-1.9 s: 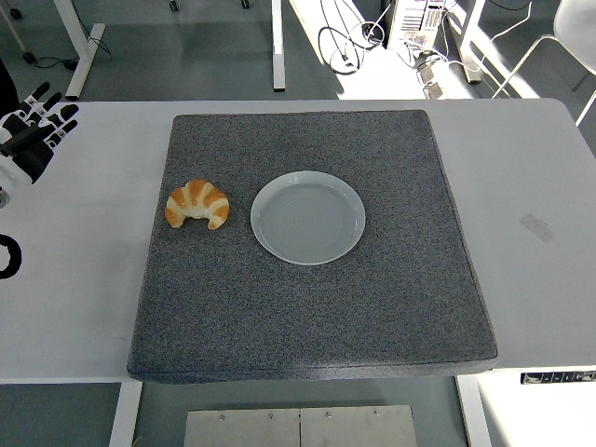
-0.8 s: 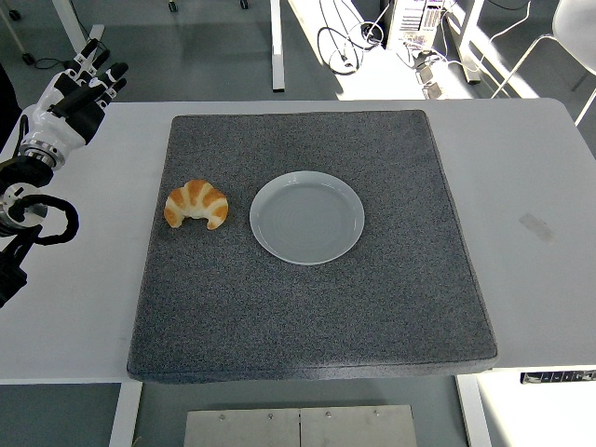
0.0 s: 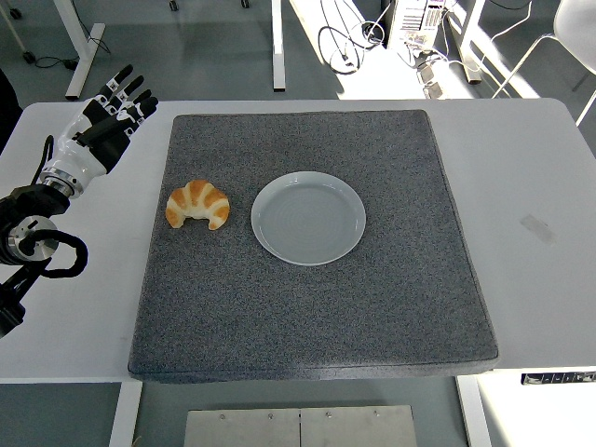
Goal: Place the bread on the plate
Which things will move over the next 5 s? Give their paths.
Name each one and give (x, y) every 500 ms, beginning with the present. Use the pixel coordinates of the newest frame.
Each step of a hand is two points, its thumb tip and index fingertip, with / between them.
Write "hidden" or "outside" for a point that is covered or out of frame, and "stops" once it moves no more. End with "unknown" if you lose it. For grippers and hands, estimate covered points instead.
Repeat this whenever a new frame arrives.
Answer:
black and white robot hand: (129, 122)/(130, 66) (125, 136)/(125, 82) (116, 129)/(114, 73) (118, 125)/(109, 48) (158, 146)/(147, 69) (180, 174)/(178, 96) (186, 204)/(196, 130) (188, 217)/(203, 147) (196, 219)/(210, 151) (195, 229)/(212, 167) (205, 220)/(220, 183)

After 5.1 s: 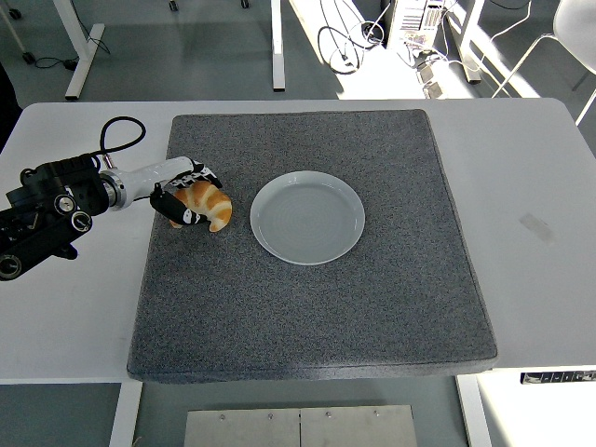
golden croissant: (200, 204) (186, 173) (171, 141) (237, 145) (284, 164) (294, 199) (295, 208) (302, 210) stops
black and white robot hand: (207, 219)/(222, 185) (190, 188)/(204, 154) (177, 156)/(190, 122) (241, 160)/(257, 126) (286, 179)/(306, 146) (298, 213)/(318, 182) (299, 222)/(322, 179) (307, 190)/(323, 119) (229, 94)/(216, 26) (145, 71)/(115, 10) (161, 94)/(124, 43)

